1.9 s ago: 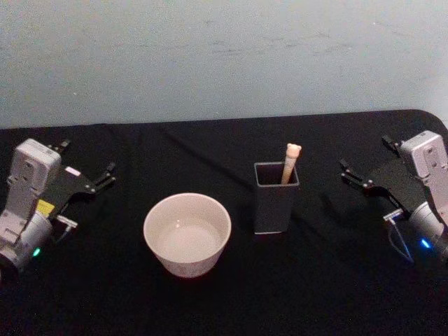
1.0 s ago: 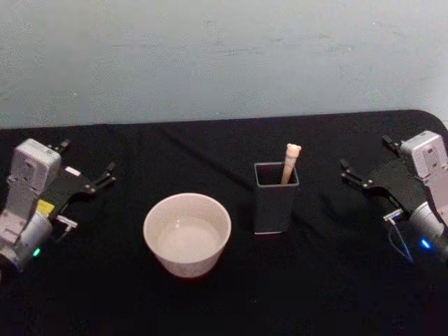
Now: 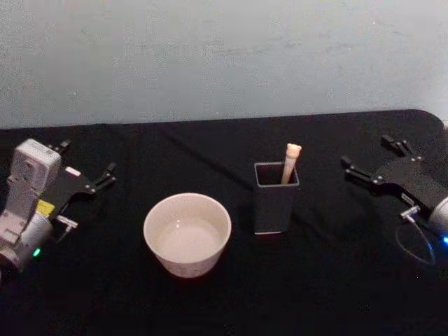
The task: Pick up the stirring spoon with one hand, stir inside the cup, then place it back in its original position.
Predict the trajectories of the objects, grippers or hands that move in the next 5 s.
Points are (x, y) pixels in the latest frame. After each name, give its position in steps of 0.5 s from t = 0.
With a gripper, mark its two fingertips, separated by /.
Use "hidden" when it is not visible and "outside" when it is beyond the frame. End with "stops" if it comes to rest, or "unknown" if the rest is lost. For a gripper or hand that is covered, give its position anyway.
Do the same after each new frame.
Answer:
robot's right gripper: (346, 160)/(385, 140) (322, 185)/(356, 161) (292, 179)/(326, 155) (281, 169)/(315, 146) (278, 162)/(311, 141) (276, 161)/(308, 140) (276, 161)/(308, 140) (277, 160)/(306, 141) (284, 154)/(299, 145) (289, 153)/(296, 148) (289, 153)/(296, 148)

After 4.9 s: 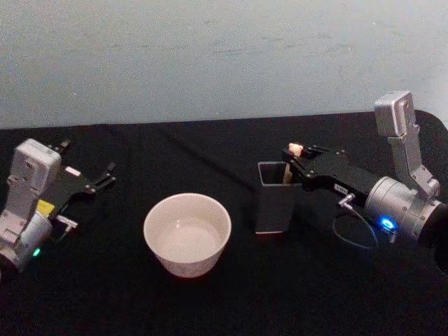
metal spoon with cream bear handle: (285, 187) (287, 167) (289, 148) (289, 123) (277, 110) (241, 138) (220, 164) (206, 182) (200, 196) (191, 212) (184, 214)
robot's right gripper: (289, 153)/(296, 148) (289, 145)/(296, 140) (294, 118)/(302, 114) (301, 84)/(309, 80) (296, 64)/(304, 60) (250, 98)/(258, 93) (221, 130)/(229, 124) (207, 144)/(215, 138) (198, 161)/(206, 154) (187, 180)/(194, 172) (172, 189)/(179, 182)

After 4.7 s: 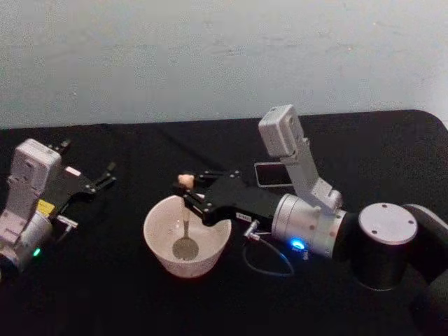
metal spoon with cream bear handle: (186, 218) (183, 211) (181, 205) (191, 200) (209, 196) (201, 218) (179, 218) (184, 202) (198, 199) (205, 207) (192, 218)
robot's right gripper: (180, 185)/(187, 177) (167, 187)/(175, 180) (162, 177)/(169, 170) (177, 158)/(185, 152) (200, 162)/(208, 156) (194, 185)/(201, 177) (170, 186)/(177, 178) (169, 166)/(177, 160) (193, 161)/(201, 154) (209, 181)/(216, 174) (187, 186)/(194, 178)

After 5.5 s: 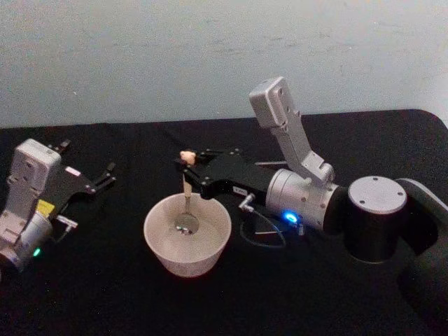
metal spoon with cream bear handle: (187, 193) (211, 188) (215, 211) (198, 226) (184, 214) (196, 200) (201, 193) (208, 165) (229, 137) (253, 122) (273, 121)
robot's right gripper: (182, 161)/(190, 155) (214, 157)/(221, 150) (219, 188)/(226, 180) (200, 201)/(206, 193) (183, 183)/(189, 176) (201, 173)/(208, 166) (205, 165)/(212, 158) (213, 129)/(221, 123) (239, 101)/(247, 96) (270, 86)/(278, 82) (294, 86)/(301, 82)

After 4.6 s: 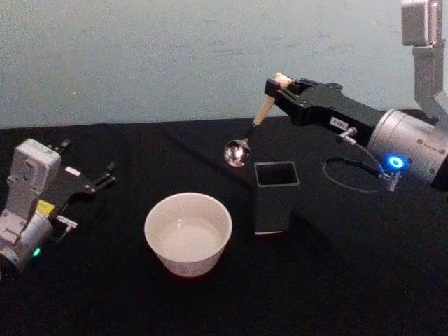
metal spoon with cream bear handle: (258, 120) (277, 121) (297, 123) (295, 141) (290, 162) (288, 176) (287, 184) (288, 183) (285, 185) stops
robot's right gripper: (274, 85)/(282, 81) (297, 86)/(305, 82) (314, 89)/(322, 86) (310, 108)/(317, 104) (302, 130)/(309, 126) (293, 153)/(301, 149) (295, 153)/(303, 149) (295, 152)/(303, 149) (289, 153)/(306, 146) (282, 157)/(313, 143) (298, 115)/(336, 106)

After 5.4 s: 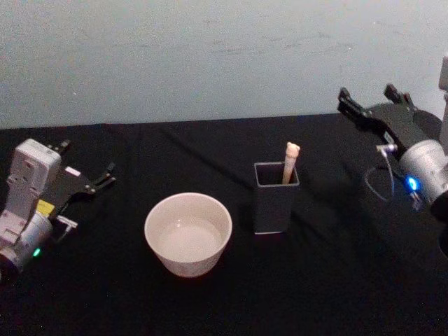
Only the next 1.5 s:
robot's right gripper: (347, 95)/(391, 90) (348, 151)/(391, 142) stops

